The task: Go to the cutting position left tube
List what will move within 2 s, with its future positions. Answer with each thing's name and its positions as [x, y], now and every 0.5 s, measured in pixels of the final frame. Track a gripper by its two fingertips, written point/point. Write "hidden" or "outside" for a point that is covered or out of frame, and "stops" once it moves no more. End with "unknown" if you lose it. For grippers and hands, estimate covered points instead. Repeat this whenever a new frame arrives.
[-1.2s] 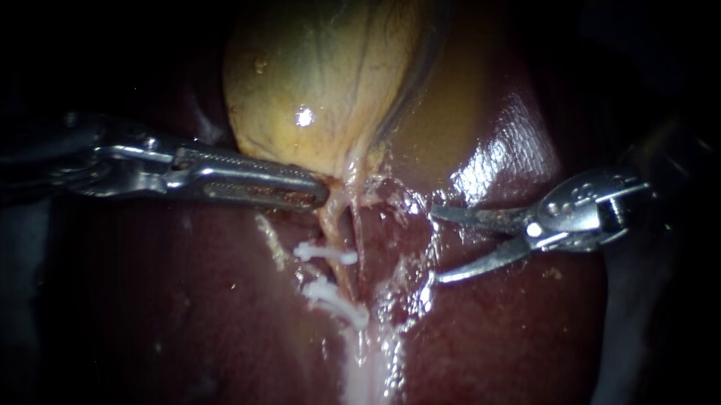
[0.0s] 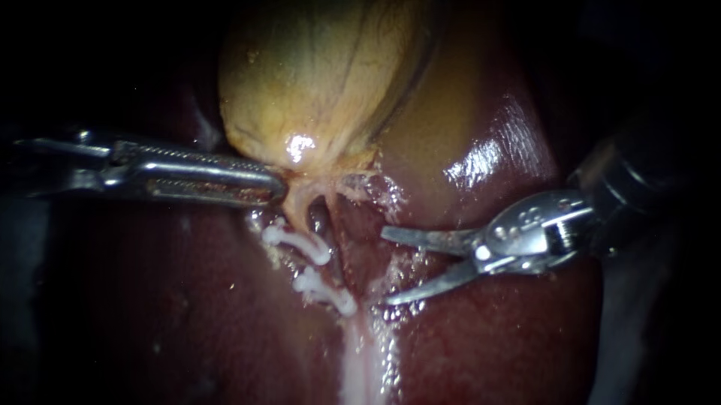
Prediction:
right gripper: [382, 232]/[379, 301] [340, 248]/[338, 313] [314, 244]/[308, 305] [287, 249]/[278, 305] [257, 253]/[250, 310]

